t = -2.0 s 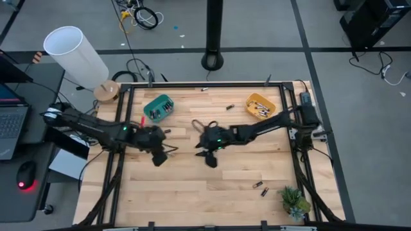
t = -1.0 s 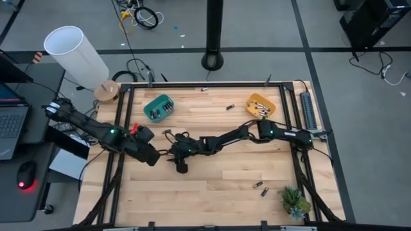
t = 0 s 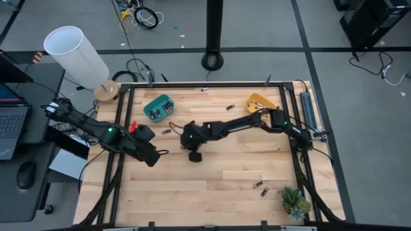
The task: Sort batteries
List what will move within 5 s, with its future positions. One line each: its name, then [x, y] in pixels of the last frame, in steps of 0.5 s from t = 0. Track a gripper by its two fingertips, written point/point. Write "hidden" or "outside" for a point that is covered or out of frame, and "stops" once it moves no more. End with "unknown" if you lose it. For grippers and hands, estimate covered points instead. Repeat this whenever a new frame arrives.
robot's left gripper: [156, 148]/[156, 148] [163, 129]/[163, 129] [162, 125]/[162, 125] [164, 126]/[164, 126] [164, 129]/[164, 129] [169, 133]/[169, 133] [189, 143]/[189, 143] [198, 142]/[199, 142] [202, 143]/[202, 143] [201, 145]/[202, 146] [202, 147]/[202, 147]
robot's right gripper: [184, 148]/[184, 147] [209, 128]/[209, 126] [249, 114]/[250, 112] [257, 106]/[259, 102] [252, 108]/[254, 104] [240, 145]/[240, 141] [257, 180]/[254, 175] [257, 189]/[252, 179] [247, 187]/[243, 178] [252, 194]/[247, 186] [254, 189]/[251, 184]

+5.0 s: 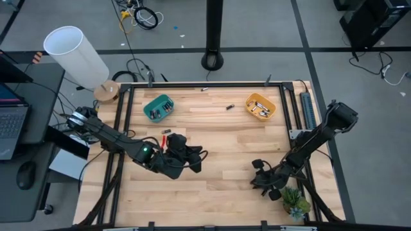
black and copper battery: hidden hidden hidden [223, 142] [222, 139] [222, 139] [222, 139] [222, 138] [220, 132] hidden hidden
robot's left gripper: [202, 147]/[202, 147] [202, 148]/[202, 149] [201, 151]/[202, 152] [220, 152]/[223, 155] [230, 140]/[232, 144] [232, 141]/[234, 145] [233, 140]/[234, 143] [231, 137]/[232, 139] [213, 126]/[215, 127] [173, 113]/[175, 114] [161, 111]/[163, 111]
robot's right gripper: [254, 189]/[251, 184] [250, 184]/[250, 183] [232, 169]/[232, 167] [221, 142]/[220, 140] [222, 139]/[221, 137] [222, 140]/[221, 138] [222, 143]/[222, 141] [221, 143]/[221, 137] [229, 131]/[229, 124] [230, 131]/[231, 125] [227, 149]/[227, 143]

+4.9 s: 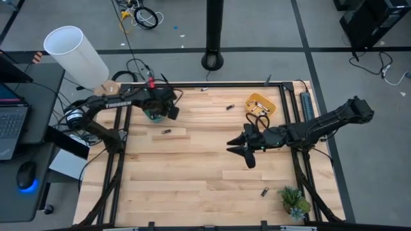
robot's left gripper: [164, 110]/[165, 111] [158, 110]/[163, 112] [175, 114]/[178, 118] [171, 121]/[173, 125] [170, 121]/[172, 125] [166, 122]/[169, 127] [171, 121]/[175, 128] [172, 125]/[175, 132] [175, 122]/[178, 129] [175, 132]/[177, 138] [166, 128]/[169, 132]
robot's right gripper: [227, 149]/[227, 143] [225, 141]/[226, 136] [224, 126]/[226, 122] [224, 125]/[226, 120] [223, 124]/[225, 120] [223, 124]/[225, 120] [221, 125]/[224, 121] [221, 126]/[223, 122] stops

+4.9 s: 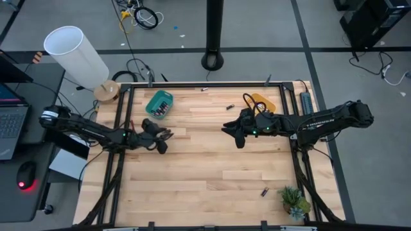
robot's left gripper: [167, 129]/[171, 134] [164, 127]/[167, 131] [167, 129]/[170, 133] [169, 133]/[170, 134] [176, 131]/[177, 132] [168, 104]/[170, 104] [158, 101]/[164, 101] [175, 103]/[181, 105] [185, 99]/[190, 101] [183, 95]/[188, 97] [182, 94]/[187, 96]
robot's right gripper: [222, 129]/[223, 125] [221, 129]/[223, 125] [221, 129]/[223, 125] [221, 130]/[223, 126] [221, 132]/[223, 128] [222, 133]/[223, 128] [221, 131]/[222, 127] [222, 124]/[224, 120] [217, 113]/[219, 109] [207, 89]/[207, 84] [203, 91]/[202, 86]

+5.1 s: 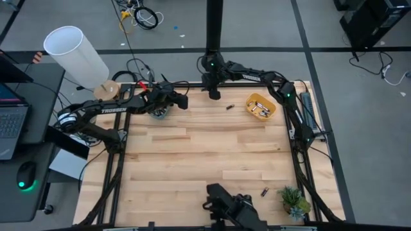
robot's right gripper: [202, 91]/[202, 86] [202, 89]/[203, 85] [206, 91]/[207, 86] [199, 83]/[199, 78] [203, 95]/[203, 91] [203, 90]/[203, 86] [203, 91]/[203, 87] [209, 95]/[209, 93] [207, 89]/[207, 87] [212, 92]/[212, 87] [212, 91]/[212, 86]

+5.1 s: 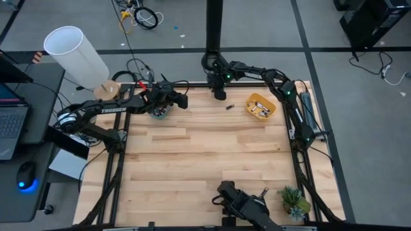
silver battery: hidden hidden hidden hidden [216, 94] [216, 95] [214, 101] [204, 108] hidden hidden hidden
robot's left gripper: [182, 93]/[186, 95] [183, 93]/[187, 95] [184, 94]/[188, 96] [184, 95]/[189, 96] [185, 94]/[189, 95] [186, 93]/[190, 95] [186, 93]/[190, 95] [186, 100]/[191, 101] [189, 119]/[193, 119] [186, 116]/[190, 116] [187, 113]/[190, 113]
robot's right gripper: [213, 92]/[213, 87] [213, 99]/[212, 94] [214, 98]/[214, 97] [215, 98]/[215, 97] [216, 92]/[216, 91] [215, 94]/[215, 93] [216, 104]/[216, 104] [209, 110]/[209, 110] [208, 94]/[209, 91] [209, 92]/[210, 89] [207, 107]/[207, 104]

